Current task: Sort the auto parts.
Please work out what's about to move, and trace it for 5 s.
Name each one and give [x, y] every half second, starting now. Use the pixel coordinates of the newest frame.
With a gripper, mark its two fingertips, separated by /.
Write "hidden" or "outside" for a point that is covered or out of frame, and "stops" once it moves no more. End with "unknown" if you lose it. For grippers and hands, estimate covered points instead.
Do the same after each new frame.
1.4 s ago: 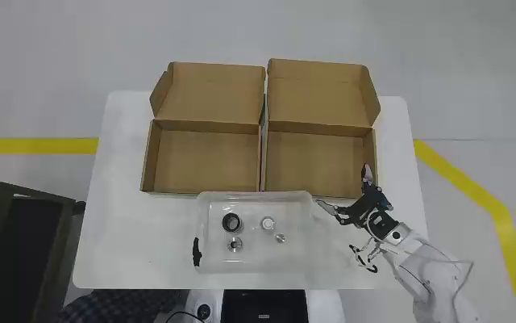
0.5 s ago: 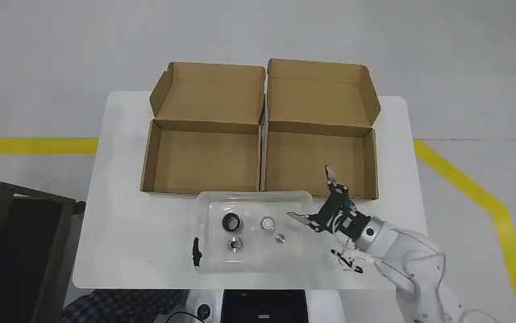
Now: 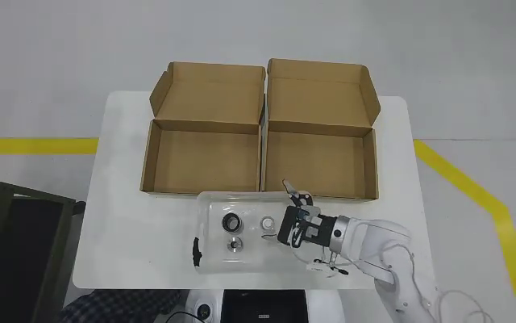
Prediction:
white plastic bottle: [268, 224] [268, 224] [268, 224] [268, 224] [264, 225] [258, 227] [258, 213] [281, 189] [305, 172] [308, 165] [300, 158]
robot's right gripper: [262, 240]/[281, 183] [260, 255]/[270, 198] [261, 256]/[270, 201] [260, 248]/[268, 205] [258, 235]/[261, 217] [250, 237]/[253, 219] [243, 225]/[247, 205] [274, 193]/[281, 174] [297, 176]/[304, 160] [293, 167]/[302, 151] [285, 149]/[297, 137]

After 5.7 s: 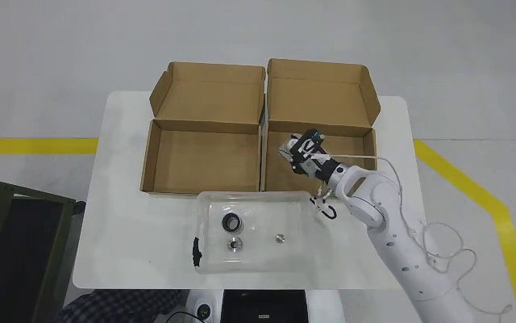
robot's right gripper: [279, 151]/[289, 140] [277, 153]/[287, 143] [273, 156]/[287, 141] [271, 167]/[305, 128] [269, 212]/[294, 157] [274, 247]/[285, 189] [276, 256]/[282, 200] [279, 255]/[283, 208] [277, 253]/[279, 218] [275, 242]/[275, 235] [269, 239]/[270, 232]

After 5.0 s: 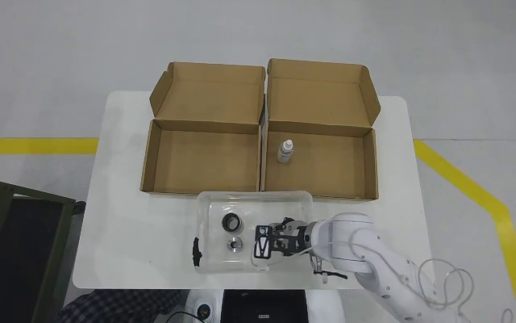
small yellowish bottle with silver cap: hidden hidden [268, 205] [279, 187] [286, 182] [287, 182] [297, 173] [307, 166] hidden hidden hidden
robot's right gripper: [269, 239]/[270, 232] [262, 226]/[263, 219] [260, 208]/[263, 200] [271, 188]/[275, 180] [280, 184]/[284, 175] [281, 184]/[285, 175] [289, 175]/[292, 168] [300, 161]/[304, 155] [300, 163]/[304, 158] [298, 164]/[302, 159] [292, 170]/[304, 152]

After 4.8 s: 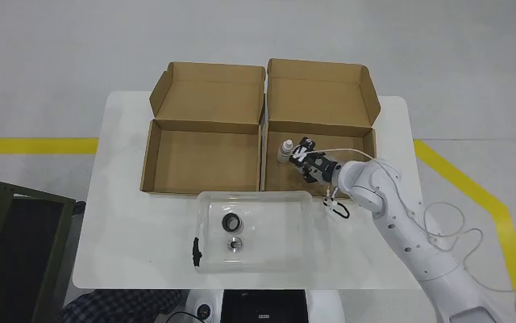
robot's right gripper: [294, 169]/[303, 156] [289, 170]/[306, 145] [283, 178]/[301, 147] [255, 212]/[269, 174] [232, 232]/[241, 192] [227, 240]/[231, 196] [228, 241]/[232, 200] [227, 238]/[230, 203] [225, 236]/[227, 207] [222, 235]/[224, 212] [219, 234]/[220, 209]

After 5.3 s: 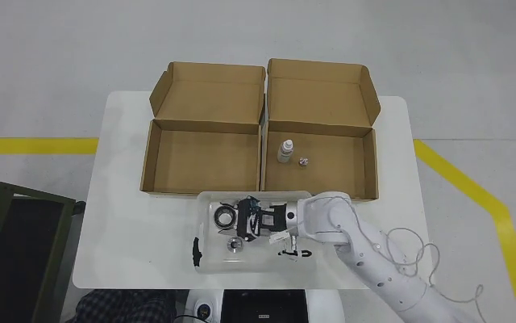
dark cylindrical metal sleeve: [225, 216] [245, 195] [266, 181] [276, 169] [271, 167] [250, 170] [235, 165] [230, 153] [232, 149] [235, 147] [237, 146]
robot's right gripper: [219, 233]/[222, 206] [237, 211]/[242, 183] [258, 196]/[264, 168] [269, 182]/[276, 155] [266, 177]/[274, 152] [237, 184]/[247, 160] [222, 177]/[234, 155] [219, 162]/[231, 142] [223, 153]/[235, 135] [227, 152]/[239, 135] [227, 153]/[241, 133]

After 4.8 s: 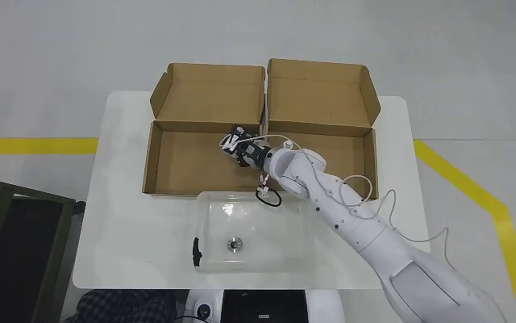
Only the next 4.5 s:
robot's right gripper: [228, 152]/[239, 135] [223, 157]/[242, 127] [211, 171]/[231, 129] [207, 212]/[220, 162] [216, 248]/[218, 196] [226, 256]/[224, 209] [230, 259]/[229, 211] [233, 260]/[231, 216] [231, 256]/[229, 226] [227, 252]/[226, 235]

